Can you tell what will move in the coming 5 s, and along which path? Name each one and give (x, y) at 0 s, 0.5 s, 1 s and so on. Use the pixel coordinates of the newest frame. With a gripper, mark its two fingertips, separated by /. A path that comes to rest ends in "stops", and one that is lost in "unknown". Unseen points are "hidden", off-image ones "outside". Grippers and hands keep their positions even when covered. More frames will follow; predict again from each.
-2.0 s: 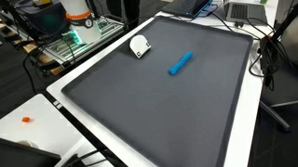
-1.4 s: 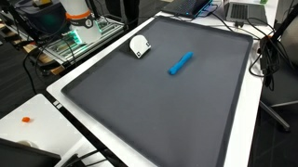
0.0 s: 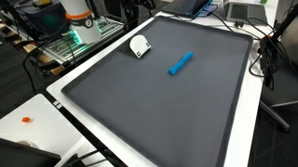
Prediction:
white dough scraper: (140, 46) (140, 46) (140, 46) (140, 46) (140, 46) (140, 46) (142, 46) (143, 45) (150, 40) (162, 28) (175, 22)
gripper: (133, 16)/(150, 16) (132, 26)/(148, 27) (132, 33)/(148, 35) (132, 38)/(148, 40) (133, 40)/(148, 42) (135, 41)/(147, 43) (140, 43)/(143, 43) (144, 43)/(145, 43) (151, 37)/(152, 37) (163, 23)/(163, 23) (174, 19)/(175, 19)

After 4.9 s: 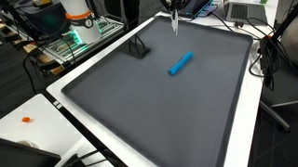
white dough scraper: (175, 22) (177, 23) (180, 26) (185, 31) (190, 38) (193, 42) (195, 45) (195, 46) (195, 47) stops
gripper: (173, 19)/(174, 19) (176, 21)/(177, 21) (178, 22)/(178, 22) (183, 29)/(183, 29) (188, 37)/(189, 36) (191, 43)/(191, 42) (193, 44)/(193, 44) (193, 45)/(193, 45) (193, 46)/(193, 46) (192, 47)/(193, 47) (192, 49)/(192, 48)

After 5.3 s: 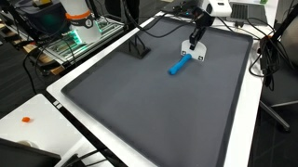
white dough scraper: (193, 50) (192, 51) (190, 51) (188, 50) (186, 49) (184, 48) (186, 45) (188, 42) (190, 40) (188, 44) (187, 47)
gripper: (192, 49)/(192, 49) (190, 50)/(191, 49) (189, 49)/(189, 49) (186, 49)/(187, 49) (184, 48)/(184, 48) (182, 47)/(183, 46) (183, 44)/(184, 44) (188, 39)/(188, 38) (188, 39)/(188, 38) (186, 43)/(186, 42) (185, 46)/(185, 46)

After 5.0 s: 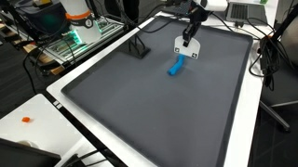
white dough scraper: (187, 47) (186, 50) (185, 51) (184, 53) (183, 54) (181, 53) (179, 52) (177, 51) (175, 50) (175, 46) (177, 44)
gripper: (185, 46)/(185, 46) (184, 48)/(184, 48) (184, 50)/(184, 50) (182, 52)/(183, 52) (182, 52)/(182, 52) (179, 52)/(179, 51) (177, 51)/(178, 51) (175, 50)/(175, 50) (172, 49)/(173, 49) (173, 45)/(174, 44) (175, 43)/(175, 43)

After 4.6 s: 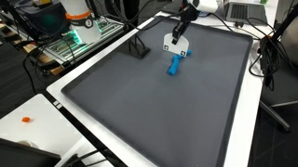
white dough scraper: (176, 45) (177, 44) (178, 47) (179, 50) (180, 53) (180, 56) (179, 57) (178, 57) (175, 56) (171, 55) (172, 53)
gripper: (174, 44)/(174, 44) (175, 43)/(176, 43) (177, 45)/(177, 44) (177, 49)/(177, 49) (178, 52)/(178, 52) (178, 55)/(178, 54) (177, 56)/(177, 56) (176, 56)/(177, 56) (172, 55)/(172, 55) (169, 54)/(169, 54) (167, 52)/(168, 51)

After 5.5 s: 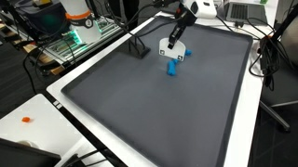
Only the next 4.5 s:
white dough scraper: (172, 50) (174, 51) (175, 55) (176, 57) (176, 59) (176, 60) (174, 61) (171, 62) (168, 62) (167, 59)
gripper: (170, 48)/(170, 48) (172, 50)/(172, 49) (172, 54)/(172, 54) (173, 57)/(173, 56) (174, 58)/(174, 57) (174, 59)/(174, 59) (172, 60)/(173, 60) (170, 61)/(170, 60) (165, 62)/(165, 61) (163, 59)/(164, 59)

